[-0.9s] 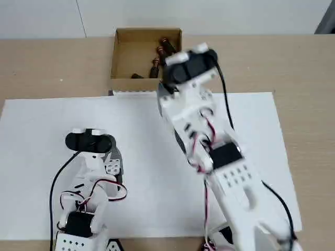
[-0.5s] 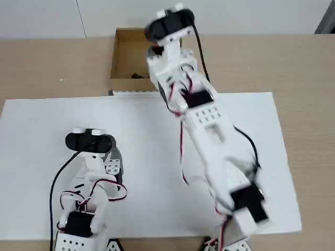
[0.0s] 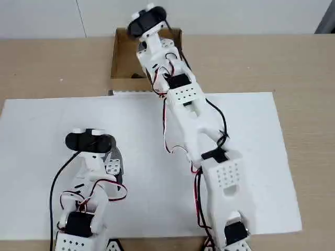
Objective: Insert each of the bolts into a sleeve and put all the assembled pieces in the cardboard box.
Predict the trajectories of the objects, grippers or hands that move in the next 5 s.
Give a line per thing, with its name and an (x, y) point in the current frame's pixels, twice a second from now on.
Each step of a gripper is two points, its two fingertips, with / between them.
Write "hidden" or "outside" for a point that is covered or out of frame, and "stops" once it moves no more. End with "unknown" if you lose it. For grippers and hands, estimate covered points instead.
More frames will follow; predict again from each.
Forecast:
right gripper: (143, 49)/(152, 47) (140, 53)/(153, 45) (142, 46)/(156, 39) (144, 39)/(158, 33) (164, 40)/(177, 35) (215, 59)/(227, 57) (251, 96)/(261, 97) (240, 135)/(247, 136) (226, 148)/(232, 148) (221, 150)/(228, 149) (221, 152)/(227, 151)

